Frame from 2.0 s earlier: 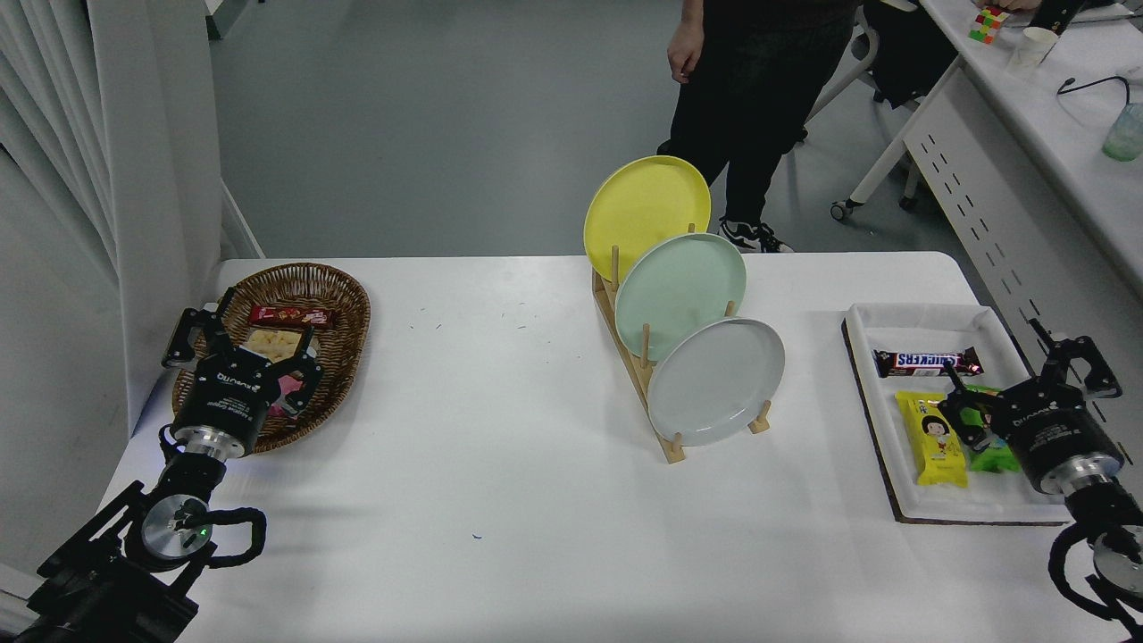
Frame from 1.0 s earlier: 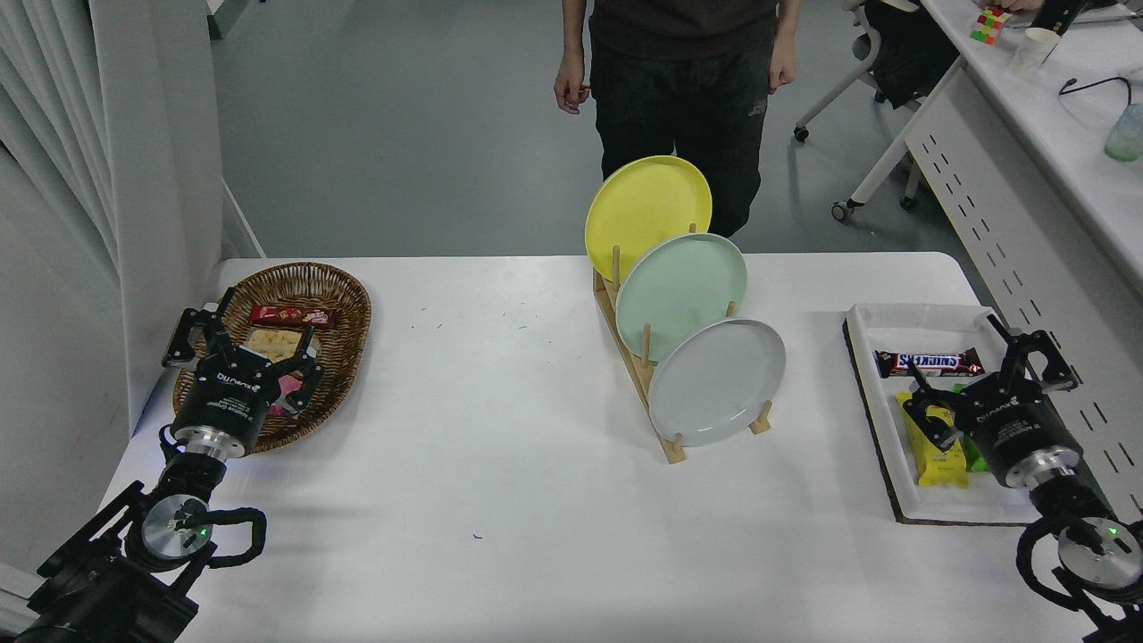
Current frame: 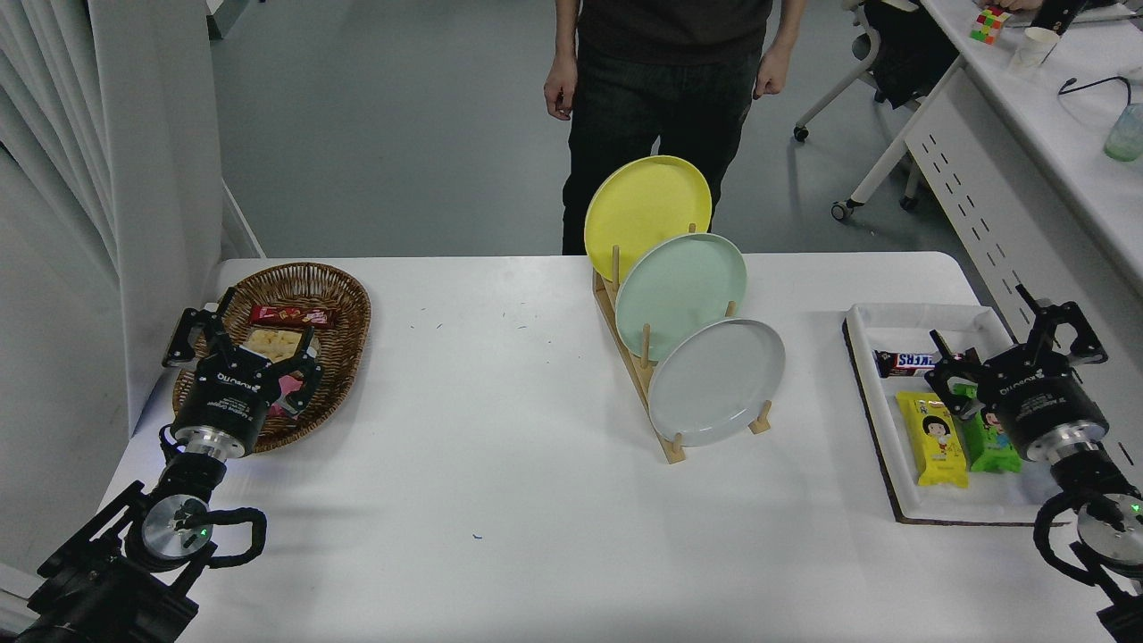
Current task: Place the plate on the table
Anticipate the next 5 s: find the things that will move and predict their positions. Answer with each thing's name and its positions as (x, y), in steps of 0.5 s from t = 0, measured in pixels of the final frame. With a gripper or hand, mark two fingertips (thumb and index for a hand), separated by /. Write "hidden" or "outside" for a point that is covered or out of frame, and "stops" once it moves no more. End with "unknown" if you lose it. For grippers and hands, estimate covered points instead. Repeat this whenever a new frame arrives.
left hand: (568, 109)/(563, 120) (501, 77)/(490, 83) outside outside outside outside outside outside outside outside outside
robot's right gripper: (1023, 286)/(942, 326) (1008, 302)/(929, 341) (986, 302)/(913, 345) (939, 283)/(880, 337) (890, 282)/(845, 346) (846, 276)/(811, 345) (809, 256)/(782, 330) (768, 257)/(749, 333) (748, 273)/(736, 350) (732, 278)/(729, 356) (734, 283)/(737, 359)

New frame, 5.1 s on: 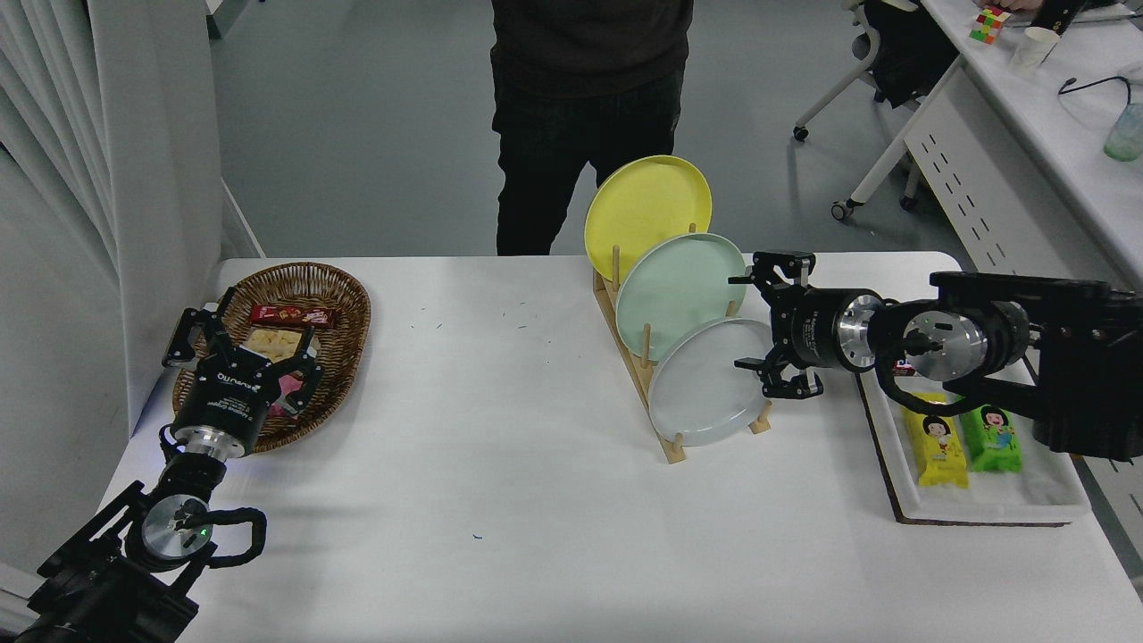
robot's right gripper: (734, 278)/(737, 354) (716, 277)/(726, 351) (712, 280)/(719, 354) (718, 282)/(726, 344) (718, 289)/(726, 347) (718, 305)/(729, 363) (717, 303)/(727, 357) (717, 294)/(728, 347) (716, 294)/(724, 339) (703, 298)/(709, 335) (702, 304)/(707, 333)

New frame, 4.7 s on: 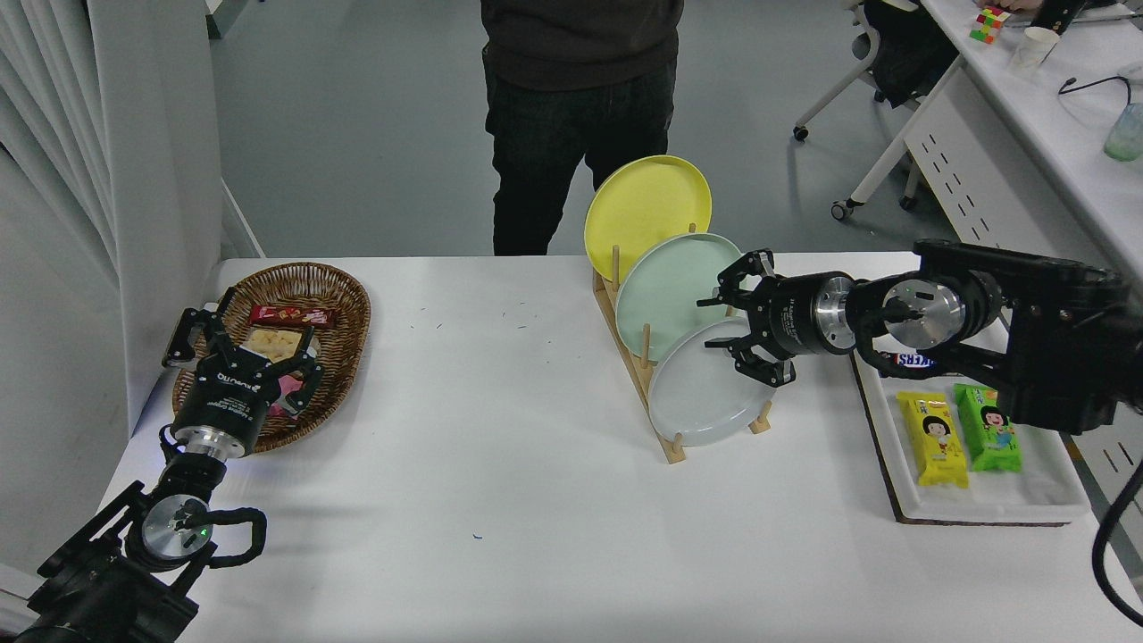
robot's right gripper: (701, 300)/(707, 337) (702, 306)/(707, 333) (704, 305)/(708, 328) (709, 306)/(712, 325) (713, 309)/(715, 323) (714, 310)/(716, 321) (715, 311)/(717, 321) (716, 312)/(717, 319) (718, 310)/(719, 313) (719, 310)/(719, 310) (715, 299)/(715, 299)

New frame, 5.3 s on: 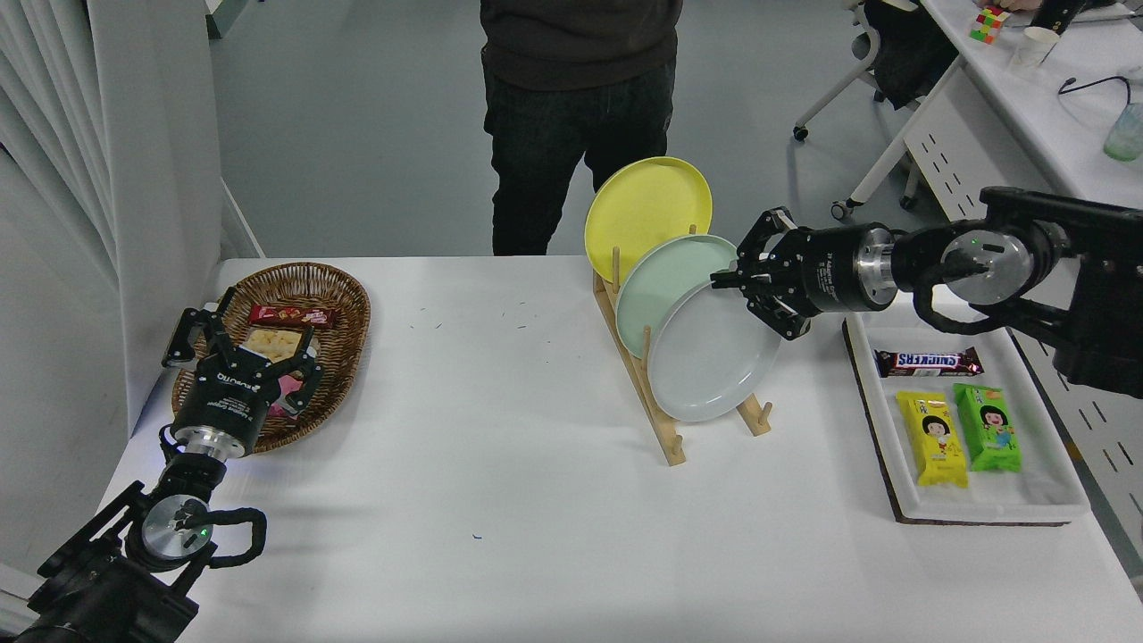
grey plate: (714, 350) (713, 308) (716, 293) (694, 295) (673, 312) (669, 324) (650, 346) (612, 403) (587, 447) (603, 466) (598, 474)
robot's right gripper: (714, 277)/(714, 277) (715, 222)/(715, 222) (717, 211)/(717, 211) (691, 209)/(691, 209) (659, 222)/(659, 222) (653, 228)/(653, 228) (626, 244)/(626, 244) (586, 316)/(586, 316) (569, 352)/(569, 352) (608, 379)/(608, 379) (609, 387)/(609, 387)

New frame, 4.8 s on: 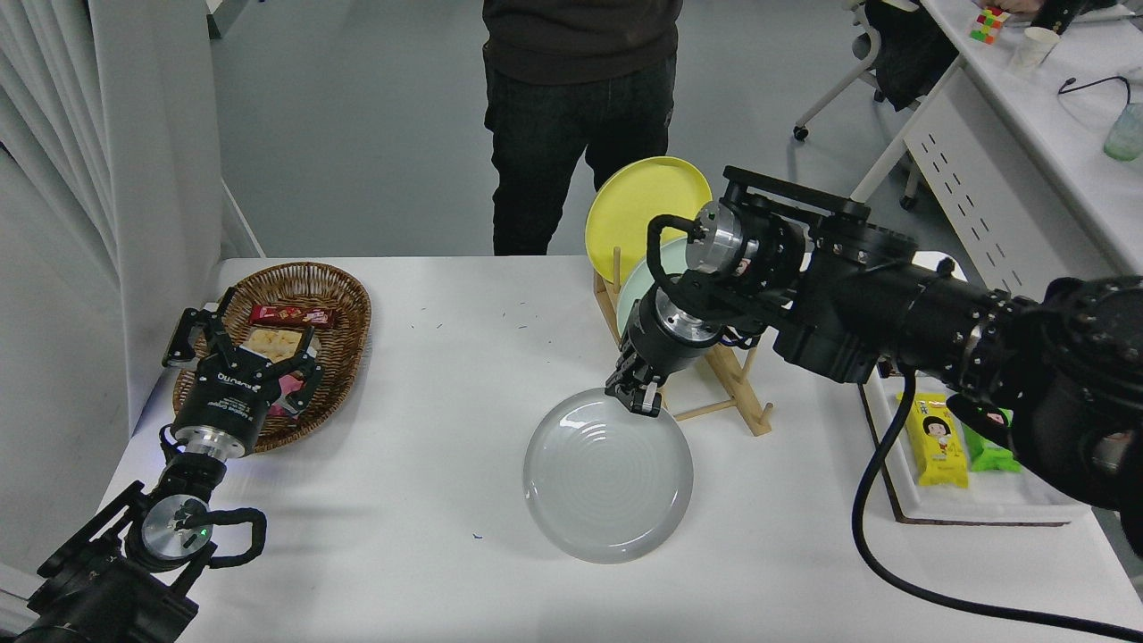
grey plate: (607, 475) (584, 473) (551, 494) (552, 505) (560, 528) (562, 536) (563, 534) (564, 538) (568, 548) (573, 548) (585, 548)
robot's right gripper: (614, 387)/(614, 387) (597, 387)/(597, 387) (566, 407)/(566, 407) (574, 420)/(574, 420) (580, 438)/(580, 438) (588, 455)/(588, 455) (588, 446)/(588, 446) (592, 454)/(592, 454) (596, 465)/(596, 465) (602, 463)/(599, 470) (612, 447)/(606, 464)

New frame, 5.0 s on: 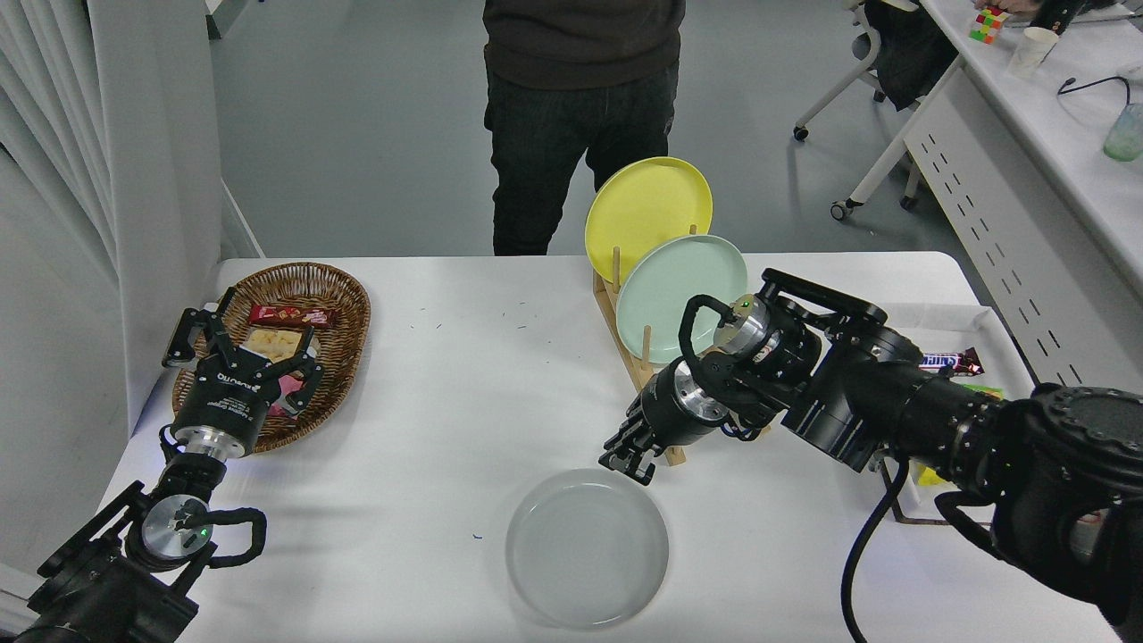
robot's right gripper: (613, 446)/(606, 464) (605, 392)/(586, 455) (553, 317)/(537, 387) (466, 227)/(457, 312) (449, 134)/(452, 246) (628, 16)/(575, 124) (784, 148)/(721, 220) (894, 255)/(823, 303) (931, 297)/(861, 336) (928, 307)/(864, 350) (918, 300)/(854, 343)

